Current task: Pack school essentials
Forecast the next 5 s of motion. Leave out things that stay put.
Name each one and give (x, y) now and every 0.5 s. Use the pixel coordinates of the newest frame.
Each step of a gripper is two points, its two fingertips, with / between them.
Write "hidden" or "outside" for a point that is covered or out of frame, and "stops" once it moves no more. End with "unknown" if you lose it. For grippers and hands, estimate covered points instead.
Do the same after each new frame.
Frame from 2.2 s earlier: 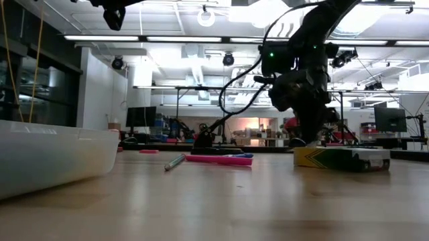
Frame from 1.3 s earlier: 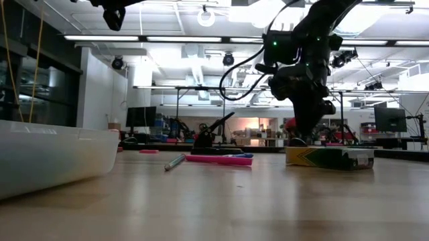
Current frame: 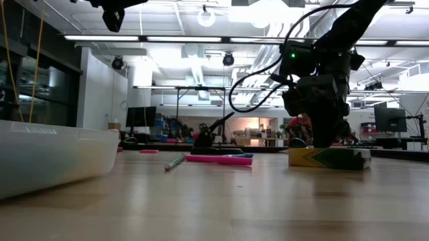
yellow and green crayon box: (330, 159) (305, 113) (251, 37) (236, 11) (238, 7) hidden hidden (2, 71) hidden hidden hidden
translucent plastic pencil box: (52, 157) (52, 157) (52, 157) (52, 157) (52, 157) (52, 157) (52, 157) (52, 157) (56, 158) (62, 161) (64, 163)
robot's right gripper: (318, 153)/(319, 154) (310, 117)/(311, 117) (242, 30)/(242, 30) (240, 14)/(240, 14) outside outside outside outside outside outside outside

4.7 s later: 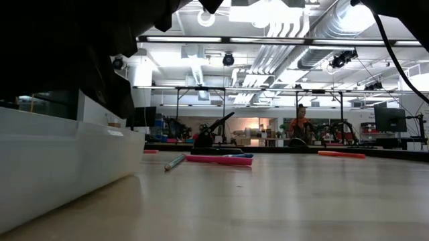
robot's right gripper: outside outside (209, 82)/(206, 95) (263, 39)/(264, 53) outside outside outside outside (254, 32)/(258, 41) (317, 115)/(324, 116) (331, 141)/(346, 139)

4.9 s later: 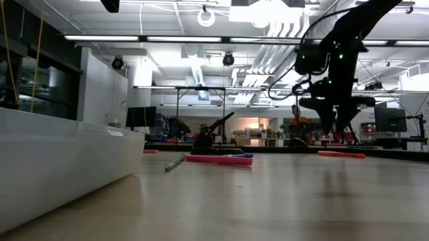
orange pen: (341, 155) (341, 155) (339, 155) (336, 155) (328, 132) (270, 54) (248, 23) (239, 6) hidden hidden hidden
robot's right gripper: (327, 135)/(338, 134) (335, 154)/(353, 151) (338, 159)/(350, 159) (344, 159)/(346, 159) (334, 137)/(334, 137) (264, 60)/(264, 60) outside outside outside outside outside

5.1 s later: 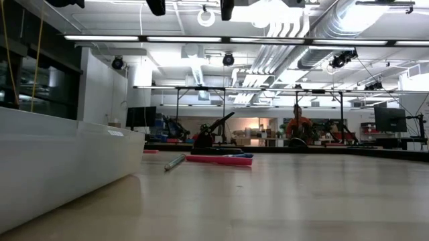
orange pen: hidden hidden hidden hidden hidden hidden hidden (47, 34) (44, 75) (48, 92) (40, 122)
robot's left gripper: outside outside outside outside outside outside outside outside (40, 50)/(45, 46) (63, 78)/(72, 71) (63, 88)/(83, 73)
robot's right gripper: outside outside outside outside outside outside outside/(267, 5) outside/(267, 10) outside/(268, 14) stops

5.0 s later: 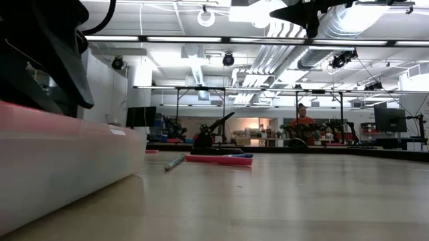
blue pen: (238, 156) (238, 156) (238, 156) (238, 156) (238, 156) (238, 156) (238, 156) (238, 156) (238, 156) (244, 156) (249, 157)
robot's left gripper: (63, 88)/(83, 73) (57, 19)/outside outside outside outside stops
robot's right gripper: outside/(268, 15) outside/(268, 15) outside/(267, 6) outside/(267, 0) outside/(267, 0) outside/(267, 1) (252, 41)/(264, 57) (233, 118)/(252, 127) (232, 151)/(251, 158) (244, 157)/(251, 159) (252, 166)/(259, 167)

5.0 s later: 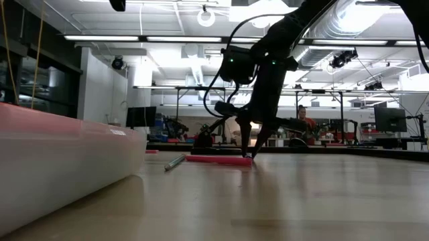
blue pen: (249, 157) (260, 151) (296, 114) (279, 74) (263, 34) (250, 2) hidden hidden hidden hidden hidden
robot's right gripper: (252, 166)/(259, 167) (256, 149)/(257, 150) (287, 113)/(288, 114) (259, 56)/(259, 56) outside outside outside outside outside stops

